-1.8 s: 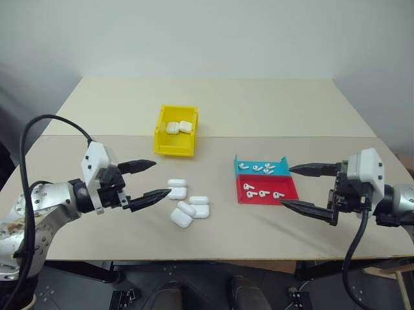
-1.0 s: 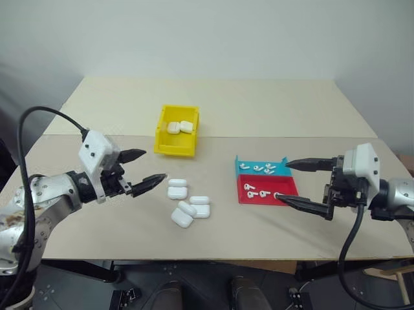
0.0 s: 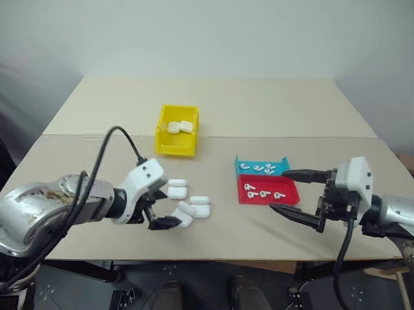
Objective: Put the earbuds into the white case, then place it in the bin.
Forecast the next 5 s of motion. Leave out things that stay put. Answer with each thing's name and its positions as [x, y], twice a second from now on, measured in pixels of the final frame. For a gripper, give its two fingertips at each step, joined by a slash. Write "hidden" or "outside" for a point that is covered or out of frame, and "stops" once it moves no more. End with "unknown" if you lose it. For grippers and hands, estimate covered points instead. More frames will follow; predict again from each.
white earbud case: [183, 214] [183, 214] [183, 214] [185, 213] [184, 210] [184, 207] [184, 208] [184, 208] [177, 211] [181, 182] [197, 153]
left gripper: [168, 196]/[182, 222] [170, 199]/[182, 225] [174, 203]/[184, 229] [183, 206]/[193, 229] [179, 203]/[187, 224] [178, 201]/[185, 223] [180, 201]/[188, 222] [179, 202]/[186, 222] [171, 205]/[180, 224] [175, 177]/[189, 195] [191, 148]/[209, 168]
right gripper: [281, 173]/[269, 205] [279, 175]/[266, 205] [278, 176]/[263, 205] [276, 177]/[259, 205] [274, 178]/[258, 206] [272, 178]/[256, 206] [272, 175]/[256, 203] [273, 176]/[256, 203] [273, 176]/[256, 204] [273, 170]/[257, 199] [277, 161]/[264, 190]

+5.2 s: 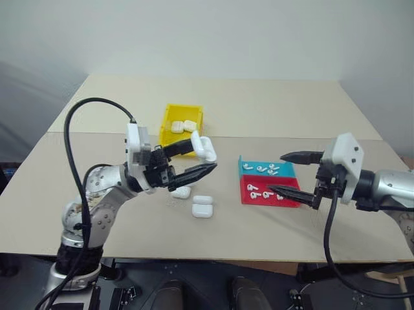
white earbud case: [204, 147] [213, 151] [222, 155] [227, 159] [229, 165] [228, 166] [229, 157] [232, 156] [233, 156] stops
white earbud: [283, 196] [281, 196] [279, 195] [278, 195] [278, 195] [278, 195] [272, 175] [276, 132] [258, 130] [248, 138] [239, 146]
left gripper: [198, 143]/[217, 164] [207, 147]/[227, 169] [216, 151]/[236, 173] [221, 155]/[241, 179] [223, 159]/[242, 186] [223, 161]/[243, 188] [224, 154]/[244, 178] [226, 152]/[247, 177] [228, 152]/[248, 176] stops
right gripper: [280, 158]/[267, 187] [281, 170]/[271, 190] [282, 182]/[275, 194] [283, 188]/[278, 196] [282, 190]/[278, 199] [281, 191]/[278, 198] [273, 173]/[271, 179] [278, 125]/[271, 131] [260, 118]/[252, 129] [252, 121]/[242, 139] [243, 125]/[232, 149]

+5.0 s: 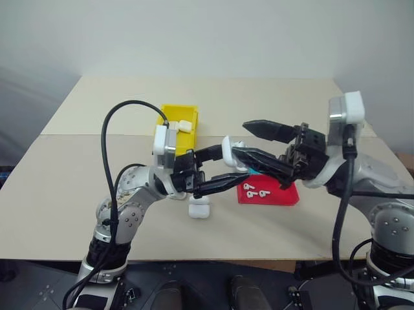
white earbud case: [235, 154] [231, 155] [224, 156] [217, 158] [215, 159] [214, 161] [213, 164] [211, 164] [210, 162] [221, 152] [234, 148]
white earbud: [239, 146] [234, 147] [227, 149] [221, 151] [218, 152] [217, 155] [216, 158] [214, 158] [213, 156] [224, 146] [237, 141]
white earbud: hidden [267, 170] [266, 169] [265, 169] [264, 169] [264, 169] [264, 169] [263, 168] [262, 167] [269, 140] [279, 113]
left gripper: [230, 150]/[250, 174] [225, 151]/[245, 176] [219, 153]/[238, 176] [212, 154]/[232, 177] [210, 154]/[229, 177] [209, 157]/[228, 180] [208, 160]/[227, 183] [206, 160]/[225, 182] [205, 158]/[224, 180] [215, 149]/[235, 171] [228, 146]/[249, 168]
right gripper: [243, 125]/[232, 149] [252, 132]/[243, 152] [260, 144]/[252, 158] [267, 157]/[262, 163] [267, 159]/[262, 166] [267, 162]/[262, 168] [267, 164]/[263, 171] [265, 164]/[261, 171] [262, 163]/[259, 170] [271, 135]/[266, 142] [284, 104]/[277, 113]

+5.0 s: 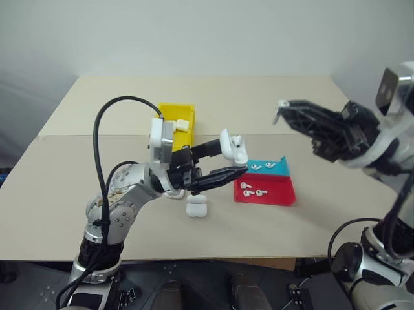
white earbud case: [234, 147] [239, 153] [240, 153] [239, 152] [235, 151] [240, 160] [244, 166] [214, 137] [189, 122] [183, 134] [183, 139]
white earbud: [237, 141] [242, 147] [243, 147] [243, 146] [237, 144] [241, 154] hidden hidden hidden hidden hidden
white earbud: [281, 110] [251, 151] [248, 154] [247, 158] [241, 156] [245, 164] hidden hidden hidden hidden hidden
left gripper: [228, 145]/[248, 168] [233, 151]/[252, 175] [234, 151]/[254, 175] [234, 150]/[253, 174] [230, 148]/[248, 168] [235, 156]/[251, 175] [238, 157]/[253, 179] [205, 132]/[224, 145] [181, 121]/[198, 128] [173, 119]/[194, 121] [168, 129]/[191, 137]
right gripper: [287, 101]/[279, 110] [254, 144]/[249, 155] [249, 148]/[244, 158] [247, 149]/[243, 167] [262, 137]/[259, 149] [235, 136]/[234, 139] [237, 154]/[235, 157] [244, 136]/[243, 139] [246, 122]/[245, 124] [245, 118]/[244, 121] [249, 134]/[248, 136]

